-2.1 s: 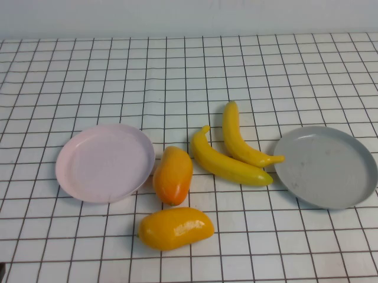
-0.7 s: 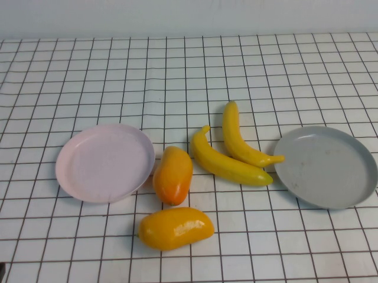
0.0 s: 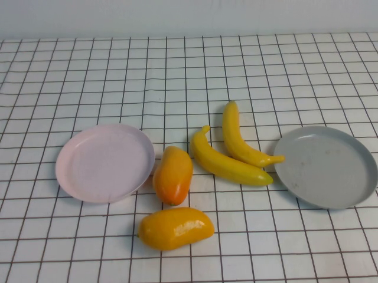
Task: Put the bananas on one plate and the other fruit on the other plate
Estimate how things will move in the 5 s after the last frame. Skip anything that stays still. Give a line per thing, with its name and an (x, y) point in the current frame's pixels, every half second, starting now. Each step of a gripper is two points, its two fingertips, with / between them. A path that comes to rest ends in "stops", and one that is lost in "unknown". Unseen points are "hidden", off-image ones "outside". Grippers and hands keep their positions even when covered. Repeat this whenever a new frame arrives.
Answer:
yellow mango: (176, 228) (176, 228) (176, 228) (176, 228) (184, 235) (144, 188) (106, 155) (89, 148) (87, 148) (84, 149) (89, 148)
orange-red mango: (173, 176) (173, 176) (173, 176) (173, 176) (173, 176) (174, 176) (173, 175) (172, 175) (174, 175) (180, 168) (175, 145)
robot's left gripper: outside (8, 238)/(8, 238) (66, 189)/(80, 200) (163, 210)/(182, 251) (172, 220)/(189, 258) (158, 188)/(180, 217) (52, 154)/(88, 164) (64, 126)/(102, 140) (169, 162)/(202, 182) (165, 177)/(195, 195) (158, 148)/(186, 163)

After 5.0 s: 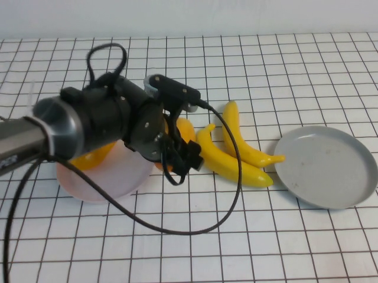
yellow mango: (89, 148) (82, 152) stops
orange-red mango: (175, 145) (110, 160) (118, 159) (125, 161) (130, 164) stops
robot's left gripper: (158, 148)/(186, 163) (94, 165)/(122, 177) (101, 160)/(129, 172) (95, 134)/(131, 149) (60, 123)/(69, 125) (2, 209)/(3, 209) outside outside outside stops

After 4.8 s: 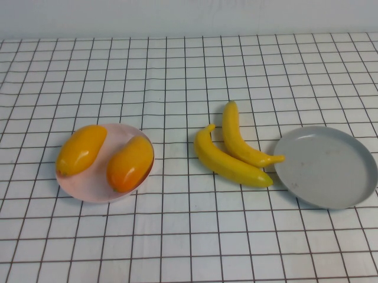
green-tipped banana: (228, 163) (228, 163) (228, 163) (228, 163) (227, 150) (226, 130) (254, 133) (301, 154) (321, 162) (319, 158) (318, 156)
yellow banana: (242, 141) (242, 141) (242, 141) (242, 141) (242, 141) (243, 141) (243, 141) (242, 142) (242, 142) (238, 127) (293, 107)
robot's right gripper: outside outside outside (303, 142)/(305, 140) (215, 165)/(228, 148) (210, 168)/(220, 156) (306, 132)/(322, 124) (328, 152)/(354, 143) (248, 128)/(266, 112) (228, 144)/(240, 135) (264, 104)/(279, 98)

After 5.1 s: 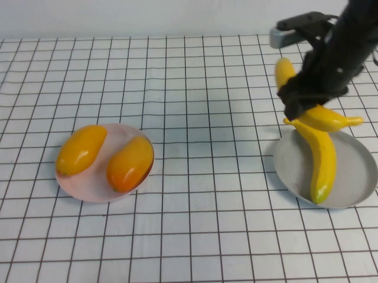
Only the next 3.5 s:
yellow banana: (307, 103) (354, 163) (354, 166) stops
robot's right gripper: (289, 116)/(305, 110) (338, 171)/(357, 169) (336, 154)/(355, 152) outside outside outside outside outside

